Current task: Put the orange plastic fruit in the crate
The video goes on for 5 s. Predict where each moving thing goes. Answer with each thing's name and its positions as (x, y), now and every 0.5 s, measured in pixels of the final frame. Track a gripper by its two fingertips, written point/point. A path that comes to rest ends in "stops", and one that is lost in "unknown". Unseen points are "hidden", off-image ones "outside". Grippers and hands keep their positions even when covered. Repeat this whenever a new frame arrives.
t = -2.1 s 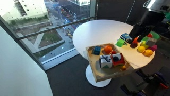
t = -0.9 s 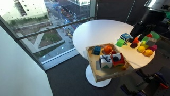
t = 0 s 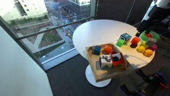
gripper: (146, 34)/(137, 37) (151, 35)/(142, 38) (154, 41)/(145, 44) (154, 41)/(145, 44) (155, 41)/(146, 44) (157, 43)/(147, 45) (156, 45)/(147, 47) (157, 49)/(148, 51) (156, 51)/(146, 53) (153, 51)/(145, 53) (152, 52)/(146, 53)

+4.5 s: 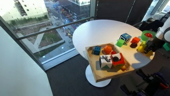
yellow-orange oval plastic fruit: (148, 53) (148, 51) (147, 48) (141, 46) (135, 45) (129, 43) (127, 46) (127, 46) (126, 46) (124, 46) (118, 47)
gripper: (153, 52)/(145, 53) (152, 51)/(146, 53) (151, 48)/(144, 50) (146, 44)/(139, 46) (138, 41)/(131, 43) (132, 42)/(125, 44) (130, 45)/(123, 47) (130, 45)/(123, 48) (130, 45)/(123, 48) (127, 45)/(121, 47) (121, 45)/(115, 48)

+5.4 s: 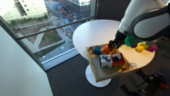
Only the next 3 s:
yellow-orange oval plastic fruit: (114, 50) (111, 52) (109, 53) stops
red and white cube with black circle: (118, 60) (118, 61) (118, 63) (119, 64) stops
gripper: (117, 48)/(111, 50) (118, 50)/(109, 53) (119, 51)/(110, 54) (124, 49)/(115, 53) (132, 43)/(123, 48) (143, 36)/(133, 41) (153, 33)/(142, 38)

